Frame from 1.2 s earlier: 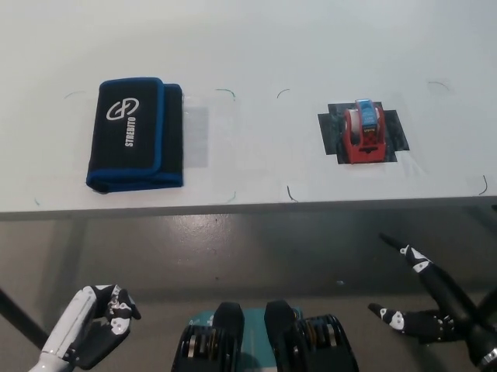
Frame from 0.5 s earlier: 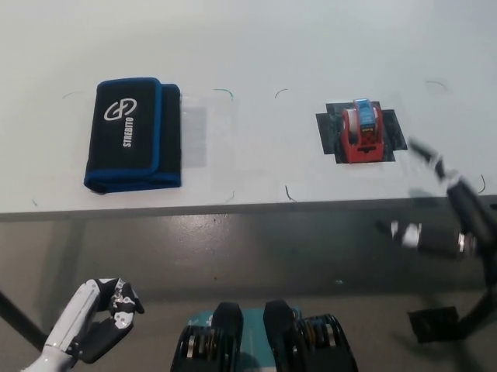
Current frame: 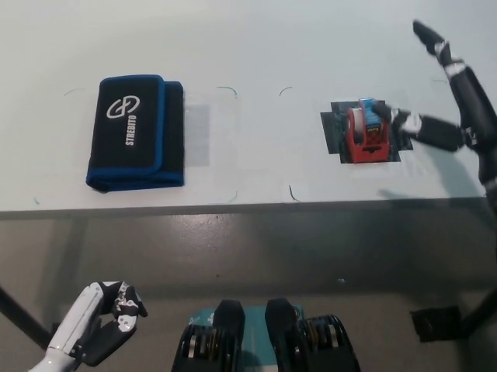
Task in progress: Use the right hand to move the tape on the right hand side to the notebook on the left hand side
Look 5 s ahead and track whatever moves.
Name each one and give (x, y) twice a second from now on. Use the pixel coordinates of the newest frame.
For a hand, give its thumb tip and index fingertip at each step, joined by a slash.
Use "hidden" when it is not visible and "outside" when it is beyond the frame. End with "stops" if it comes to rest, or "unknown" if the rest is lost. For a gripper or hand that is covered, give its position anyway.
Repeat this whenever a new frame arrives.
red tape dispenser: (366, 131) (366, 131) (366, 131) (366, 131) (366, 131) (363, 131) (346, 132) (311, 133) (284, 135) (262, 140) (238, 145)
left robot hand: (130, 289)/(145, 315) (132, 290)/(147, 316) (133, 287)/(148, 313) (134, 286)/(149, 312) (134, 285)/(149, 311) (134, 284)/(149, 311) (134, 284)/(149, 310) (134, 282)/(150, 308) (135, 281)/(150, 308) stops
right robot hand: (373, 106)/(415, 22) (370, 61)/(415, 2) (375, 72)/(413, 17) (378, 100)/(414, 56) (375, 127)/(408, 87) (364, 137)/(397, 98) (332, 135)/(364, 97) (284, 135)/(314, 97) (257, 137)/(285, 100) (229, 138)/(257, 101) (201, 142)/(228, 103)

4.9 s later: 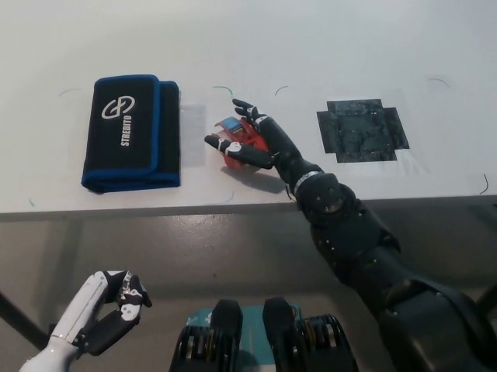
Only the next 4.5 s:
red tape dispenser: (243, 143) (213, 155) stops
left robot hand: (135, 278)/(150, 305) (135, 273)/(151, 300) (136, 271)/(151, 298) (136, 271)/(151, 298) (135, 271)/(150, 298) (133, 273)/(149, 300) (130, 271)/(146, 299) (119, 263)/(135, 290) stops
right robot hand: (206, 139)/(233, 101) (177, 156)/(202, 113) (173, 157)/(197, 110) (187, 146)/(215, 100) (240, 111)/(270, 56) (355, 91)/(399, 24) (408, 117)/(454, 44) (414, 183)/(446, 115) (387, 258)/(413, 188) (384, 273)/(410, 206)

